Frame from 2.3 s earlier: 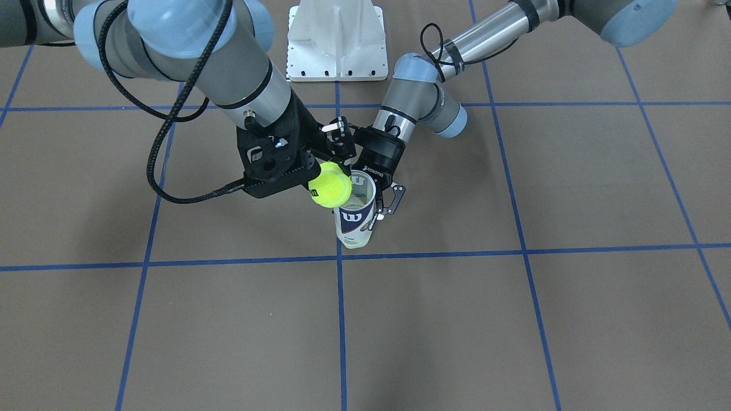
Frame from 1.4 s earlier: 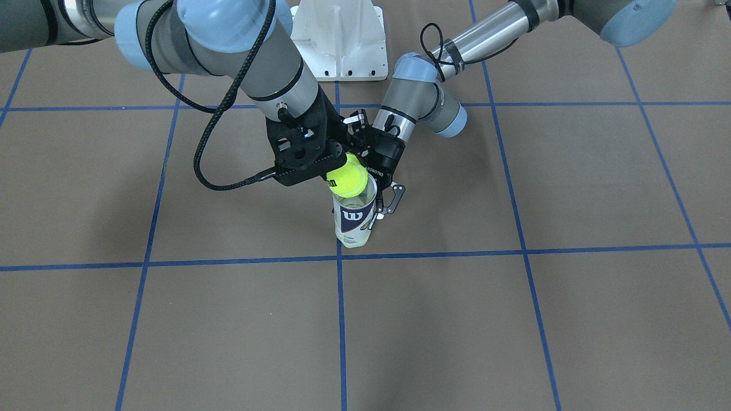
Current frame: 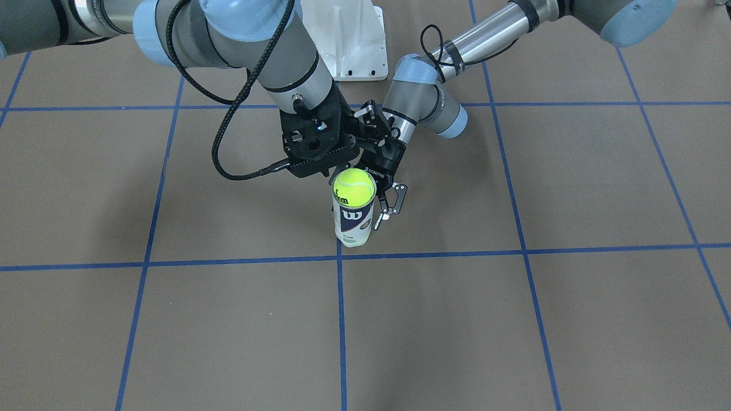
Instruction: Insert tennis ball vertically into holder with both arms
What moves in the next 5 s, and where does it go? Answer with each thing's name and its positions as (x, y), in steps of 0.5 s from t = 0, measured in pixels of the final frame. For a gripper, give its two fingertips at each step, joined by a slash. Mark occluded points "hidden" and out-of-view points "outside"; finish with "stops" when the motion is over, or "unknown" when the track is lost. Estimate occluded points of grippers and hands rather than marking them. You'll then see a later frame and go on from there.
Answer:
yellow tennis ball: (354, 188) (355, 189) (355, 189) (355, 195) (354, 202) (354, 209) stops
robot's left gripper: (371, 229)/(335, 213) (373, 229)/(335, 212) (373, 229)/(335, 212) (374, 230)/(336, 212) (374, 230)/(336, 212) (376, 230)/(338, 213) (376, 230)/(338, 213) (378, 230)/(340, 213) (384, 228)/(346, 211) (390, 223)/(353, 205) (387, 219)/(349, 201)
robot's right gripper: (379, 157)/(330, 174) (378, 156)/(330, 174) (361, 173)/(343, 179) (349, 190)/(349, 190) (351, 197)/(351, 197) (357, 193)/(357, 193) (359, 192)/(359, 192) (362, 190)/(362, 190) stops

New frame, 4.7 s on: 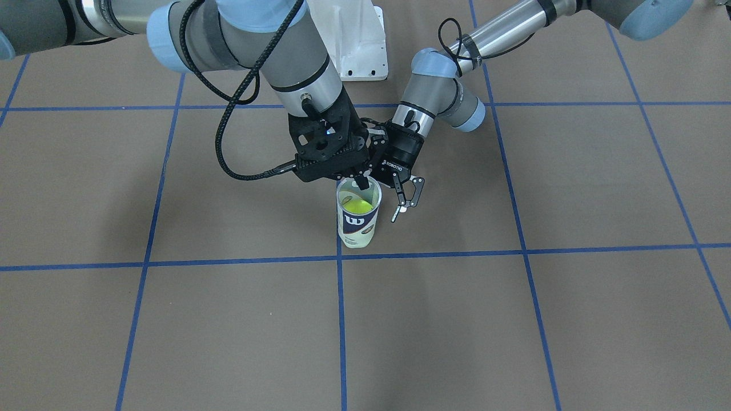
robot's left gripper: (390, 221)/(352, 203) (380, 210)/(344, 191) (390, 187)/(356, 167) (419, 165)/(384, 141) (496, 191)/(452, 167) (562, 219)/(509, 201) (639, 210)/(586, 199) outside/(722, 185) outside outside outside
robot's right gripper: (365, 188)/(365, 188) (364, 189)/(357, 192) (345, 195)/(337, 197) (253, 212)/(210, 226) (69, 280)/(10, 295) outside outside outside outside outside outside

